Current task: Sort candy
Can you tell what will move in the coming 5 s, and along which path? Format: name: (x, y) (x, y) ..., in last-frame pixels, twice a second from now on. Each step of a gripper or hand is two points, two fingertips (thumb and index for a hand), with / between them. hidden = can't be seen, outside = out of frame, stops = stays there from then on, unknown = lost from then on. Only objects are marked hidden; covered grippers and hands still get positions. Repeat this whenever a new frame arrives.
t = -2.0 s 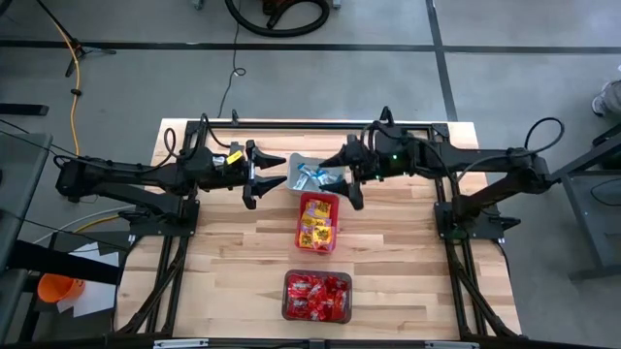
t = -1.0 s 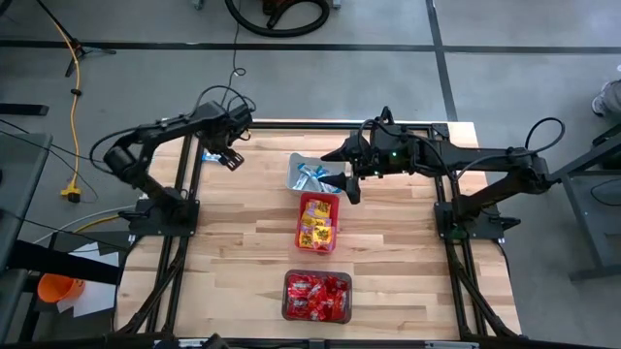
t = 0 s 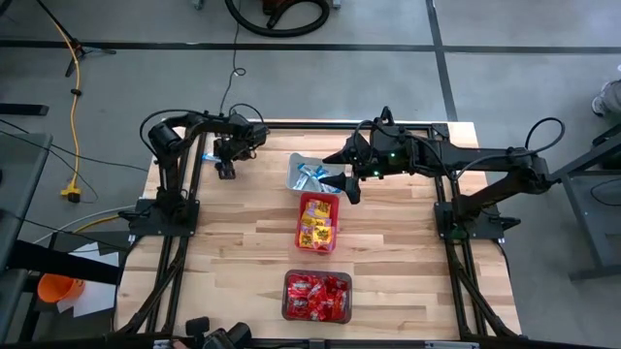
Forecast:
blue and silver wrapped candy: (213, 158) hidden (277, 171) (282, 175) (290, 179) (297, 179) (305, 179) stops
robot's left gripper: (214, 157)/(215, 167) (222, 170)/(222, 170) (274, 163)/(274, 163) (285, 179)/(285, 179) (293, 186)/(293, 186) (296, 186)/(296, 186) (311, 168)/(311, 169) (308, 165)/(313, 177) (300, 169)/(296, 187) (299, 176)/(298, 193) (299, 175)/(298, 192)
robot's right gripper: (320, 180)/(323, 163) (320, 181)/(323, 163) (320, 181)/(323, 163) (325, 194)/(326, 175) (338, 195)/(341, 176) (336, 195)/(339, 177) (338, 193)/(341, 175) (355, 180)/(357, 163) (354, 180)/(356, 162) (360, 156)/(370, 144) (406, 150)/(423, 144)

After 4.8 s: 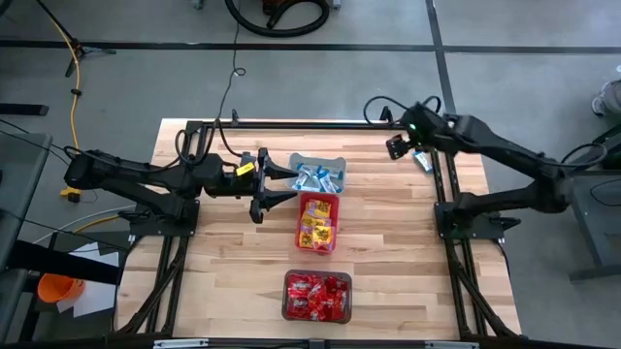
blue and silver wrapped candy: (422, 162) (422, 162) (423, 164) (424, 165) (400, 174) (351, 184) (335, 176) (327, 166) (325, 167) (323, 174) (323, 174)
robot's left gripper: (299, 175)/(298, 192) (299, 175)/(298, 193) (298, 172)/(298, 189) (298, 172)/(299, 189) (293, 168)/(293, 185) (286, 156)/(288, 175) (288, 160)/(289, 178) (283, 159)/(284, 177) (280, 158)/(282, 176) (280, 160)/(281, 178) (262, 186)/(262, 187)
robot's right gripper: (391, 140)/(408, 134) (411, 157)/(427, 151) (412, 163)/(425, 155) (417, 161)/(418, 161) (396, 169)/(396, 169) (350, 180)/(350, 180) (340, 188)/(340, 188) (326, 164)/(326, 164) (327, 158)/(330, 151) (342, 156)/(346, 143) (378, 166)/(378, 165)

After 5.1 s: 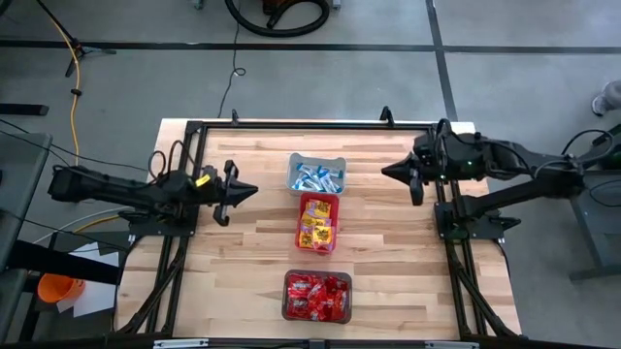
hand on the right: outside outside (605, 36)/(596, 38) (601, 112)/(589, 110) (589, 209)/(577, 210) outside outside outside outside outside outside
robot's left gripper: (259, 189)/(259, 189) (256, 193)/(256, 193) (258, 195)/(258, 195) (258, 195)/(258, 195) (258, 195)/(258, 195) (258, 195)/(258, 195) (258, 196)/(258, 196) (259, 196)/(259, 196) (255, 195)/(255, 195) (240, 190)/(240, 190) (245, 199)/(245, 199)
robot's right gripper: (381, 170)/(381, 170) (392, 194)/(392, 194) (418, 222)/(418, 222) (415, 219)/(415, 219) (401, 206)/(401, 206) (401, 198)/(401, 198) (396, 198)/(396, 198) (389, 200)/(389, 200) stops

